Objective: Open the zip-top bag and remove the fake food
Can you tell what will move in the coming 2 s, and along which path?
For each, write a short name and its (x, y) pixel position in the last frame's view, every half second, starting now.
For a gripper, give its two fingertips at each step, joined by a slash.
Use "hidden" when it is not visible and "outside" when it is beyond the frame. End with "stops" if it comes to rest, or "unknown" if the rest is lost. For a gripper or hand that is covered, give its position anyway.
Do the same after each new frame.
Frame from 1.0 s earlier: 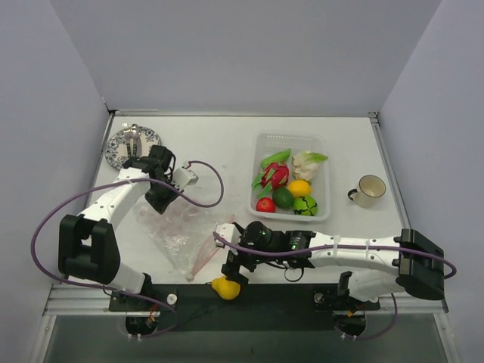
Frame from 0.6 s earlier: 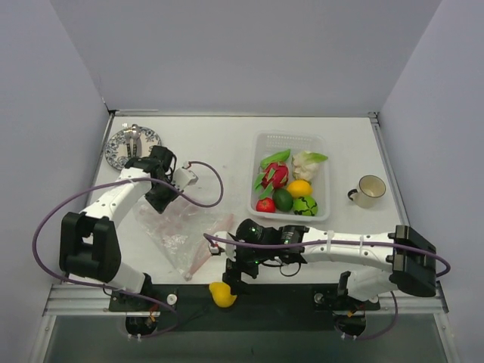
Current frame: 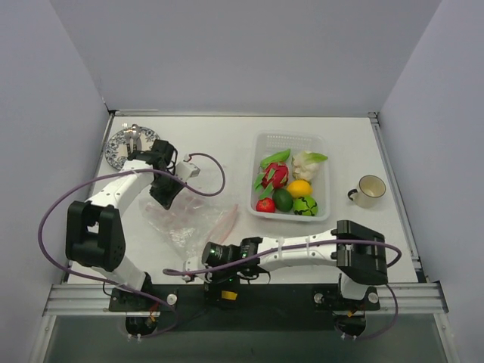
yellow fake pear: (225, 293) (229, 270) (253, 204) (285, 176) (290, 203)
clear zip-top bag with pink zipper: (189, 223) (189, 224) (192, 224) (200, 215) (201, 209)
robot's left gripper: (169, 208)/(169, 208) (164, 203)/(164, 203) (167, 210)/(167, 210) (178, 181)/(179, 182) (168, 152)/(190, 164)
robot's right gripper: (223, 309)/(223, 281) (222, 278)/(227, 260) (240, 192)/(255, 179) (267, 165)/(292, 158) (283, 154)/(312, 152)

